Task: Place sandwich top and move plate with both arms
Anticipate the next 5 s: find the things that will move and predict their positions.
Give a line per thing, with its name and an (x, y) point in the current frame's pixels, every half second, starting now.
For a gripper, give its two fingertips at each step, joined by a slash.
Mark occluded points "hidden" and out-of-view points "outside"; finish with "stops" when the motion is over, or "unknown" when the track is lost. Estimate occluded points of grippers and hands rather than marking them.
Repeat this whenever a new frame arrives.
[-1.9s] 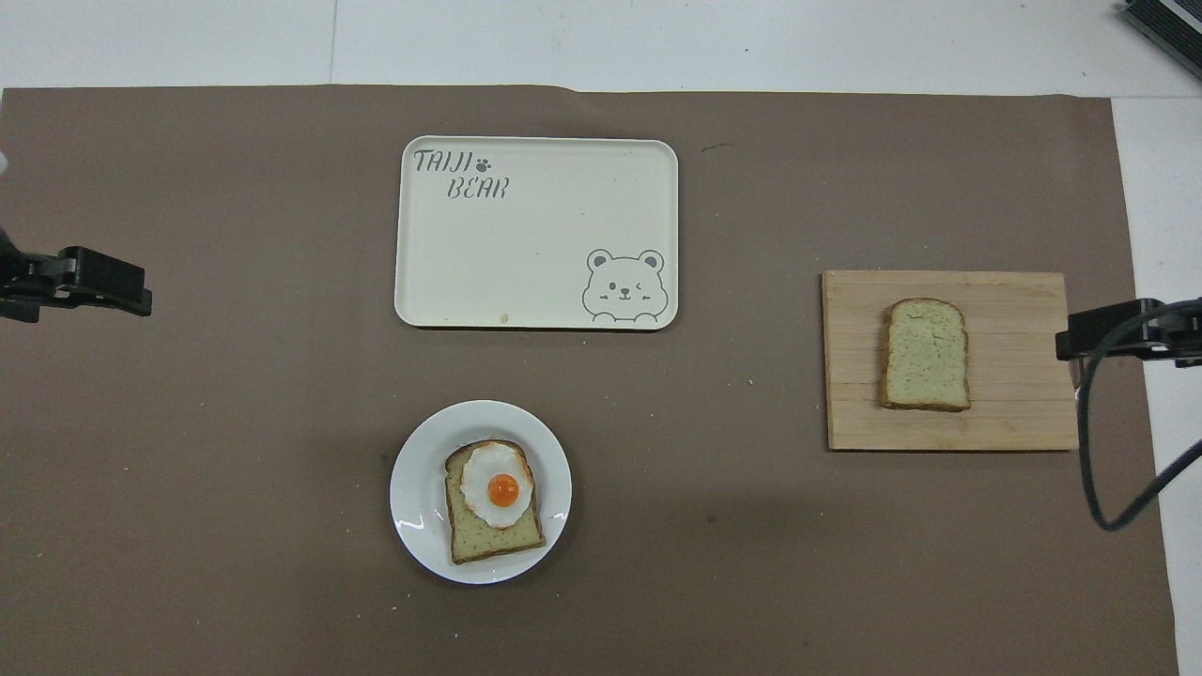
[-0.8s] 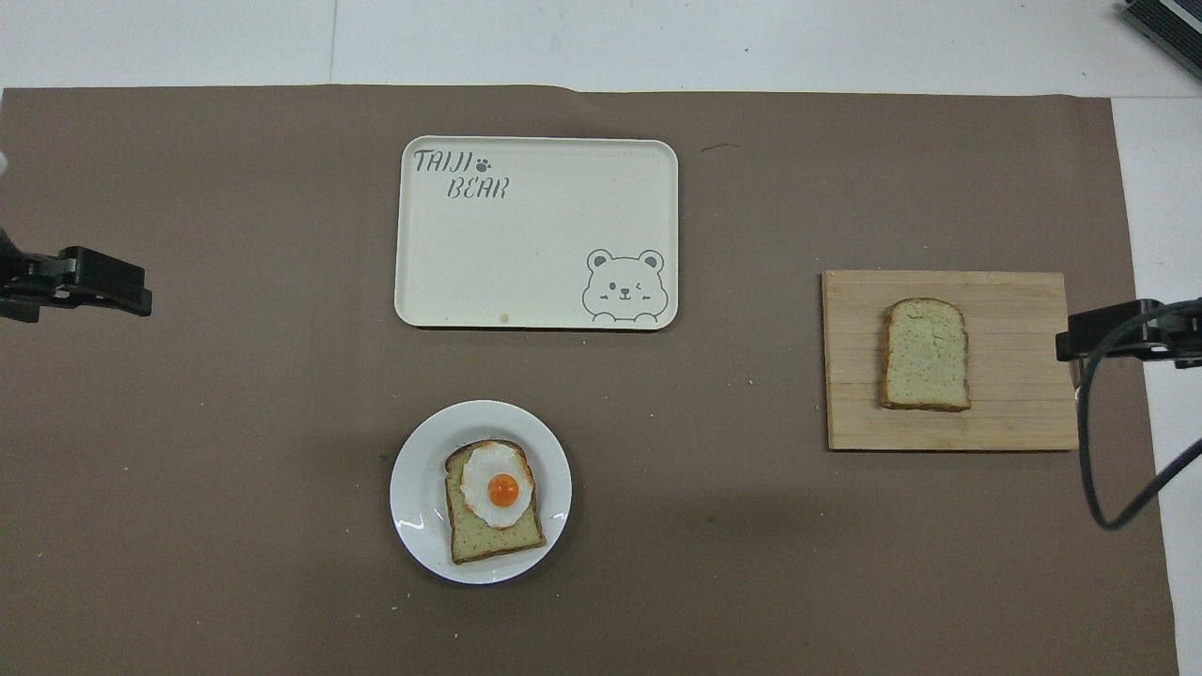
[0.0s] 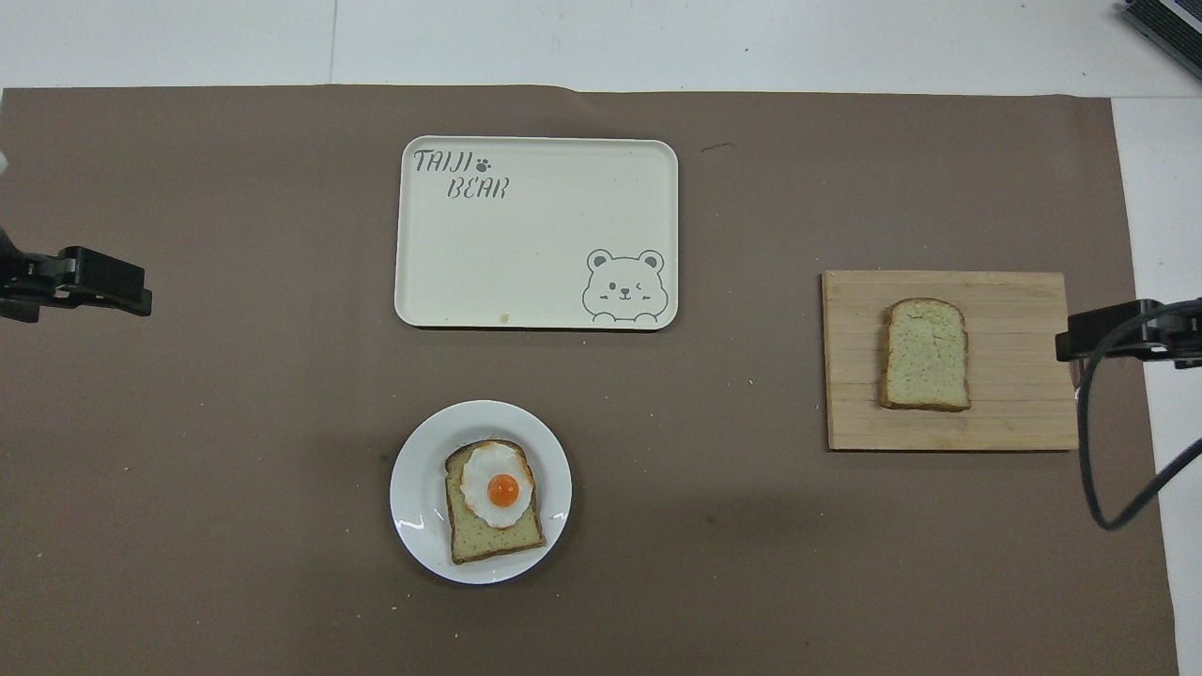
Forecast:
robot's right gripper: (1176, 361)/(1065, 354) (1176, 361)/(1065, 354) (1176, 361)/(1065, 354) (1176, 361)/(1065, 354) (1178, 355)/(1068, 346) (1153, 341)/(1050, 331) (1129, 347)/(1037, 342) (1071, 329)/(992, 321) (1032, 331)/(964, 320) (1009, 347)/(946, 337) (994, 357)/(936, 347)

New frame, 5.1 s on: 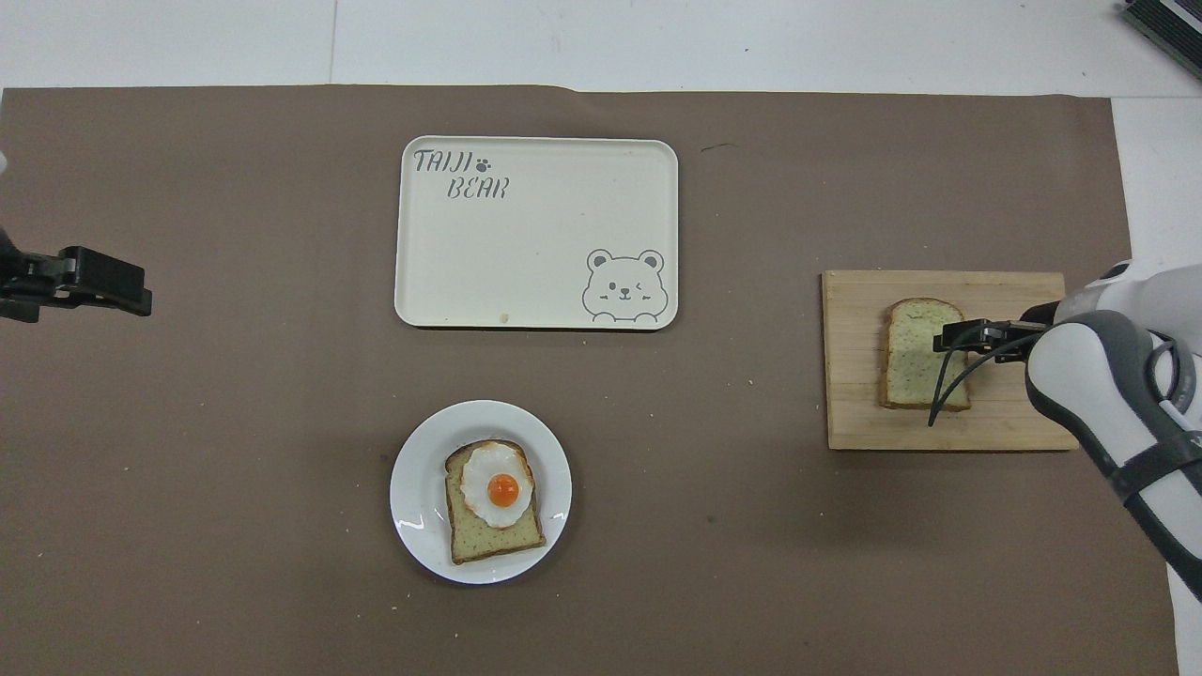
plain bread slice: (924, 353) (924, 353) (922, 353) (922, 353) (922, 348) (926, 333) (923, 332) (881, 343) (778, 363) (638, 374) (550, 400)
robot's right gripper: (995, 358)/(937, 348) (993, 358)/(937, 349) (964, 356)/(951, 354) (959, 355)/(957, 355) (960, 346)/(958, 345) (968, 329)/(966, 328) (973, 326)/(970, 325) (930, 335)/(928, 335) (819, 351)/(817, 351) (681, 365)/(679, 365) (583, 391)/(580, 390)

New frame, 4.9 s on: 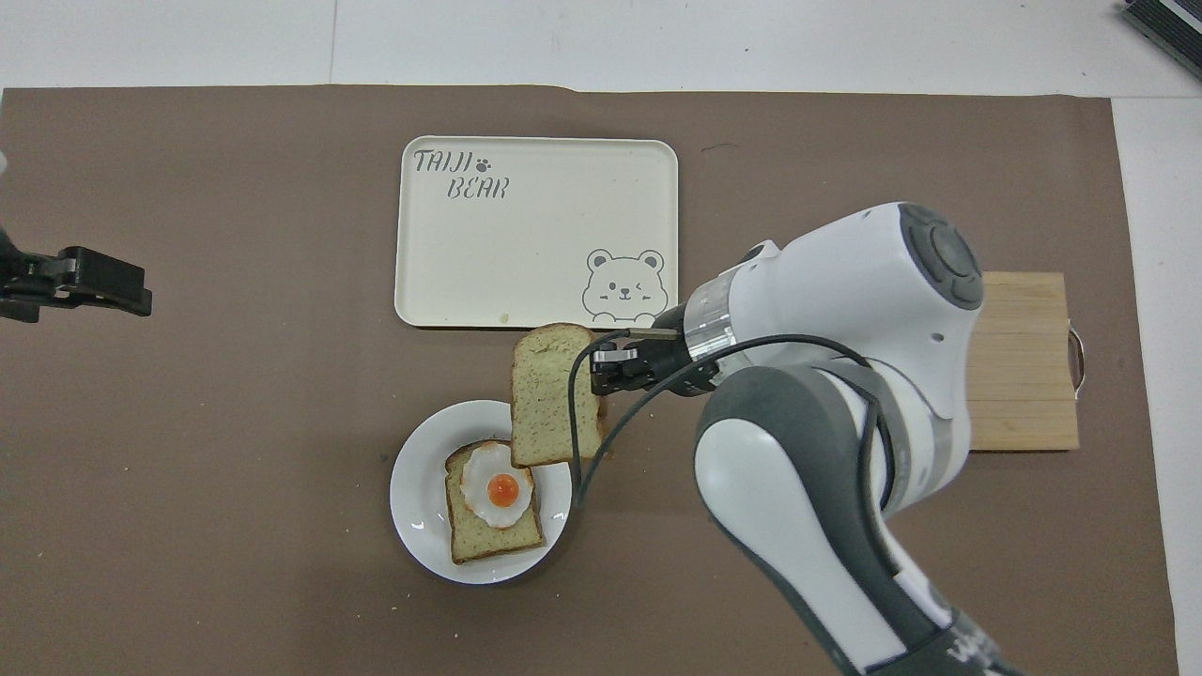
plain bread slice: (556, 394) (502, 441) (470, 467) (470, 480) (475, 490) (494, 471) stops
robot's left gripper: (139, 303)/(34, 310) (139, 303)/(34, 310) (139, 303)/(34, 310) (139, 303)/(34, 310) (162, 311)/(59, 318) (176, 318)/(79, 327) (185, 339)/(90, 348) (271, 349)/(199, 351) (340, 404)/(288, 393) (392, 457)/(347, 451) (425, 488)/(391, 485)
robot's right gripper: (600, 387)/(597, 387) (527, 427)/(525, 427) (504, 463)/(501, 463) (501, 473)/(498, 473) (511, 482)/(508, 482) (557, 448)/(521, 447) (644, 378)/(577, 375) (738, 342)/(666, 340) (841, 319)/(765, 312) (992, 316)/(900, 316) (1099, 334)/(1000, 335)

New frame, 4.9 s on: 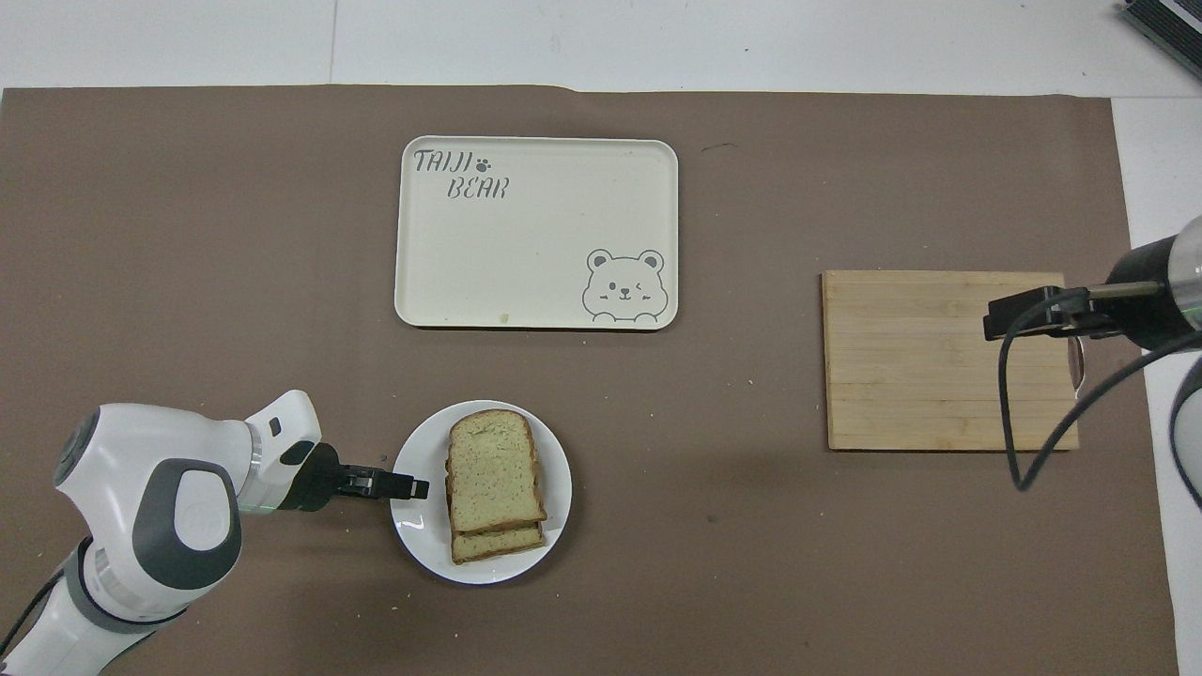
plain bread slice: (494, 471) (504, 473) (512, 468) (500, 423) (509, 347) (513, 266) (519, 197) (552, 214) stops
round white plate: (481, 492) (488, 494) (495, 488) (481, 445) (490, 369) (494, 290) (500, 224) (535, 238) stops
bread slice with fried egg: (494, 501) (502, 503) (508, 498) (494, 456) (505, 379) (509, 300) (517, 235) (550, 247) stops
robot's left gripper: (424, 487)/(387, 483) (425, 498)/(417, 497) (428, 493)/(424, 493) (409, 456)/(406, 456) (417, 373)/(415, 374) (421, 297)/(419, 298) (427, 239)/(425, 241) (477, 253)/(474, 255) (465, 241)/(451, 252) (390, 203)/(346, 231) (282, 233)/(211, 246)
robot's right gripper: (1089, 332)/(990, 333) (1182, 355)/(1076, 348) outside/(1121, 351) outside/(1115, 366) outside/(1134, 371) outside/(1127, 352) outside/(1126, 347) stops

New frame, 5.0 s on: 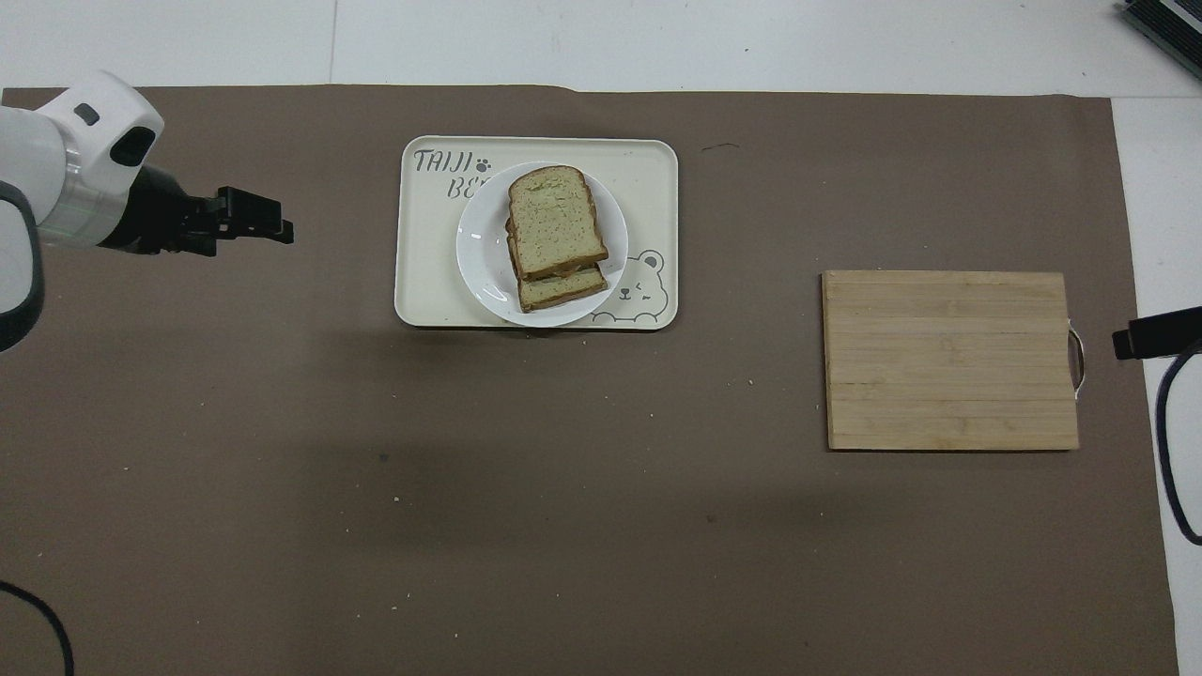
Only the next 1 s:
robot's left gripper: (278, 235)/(206, 247) (156, 286)/(61, 289) (79, 317)/outside

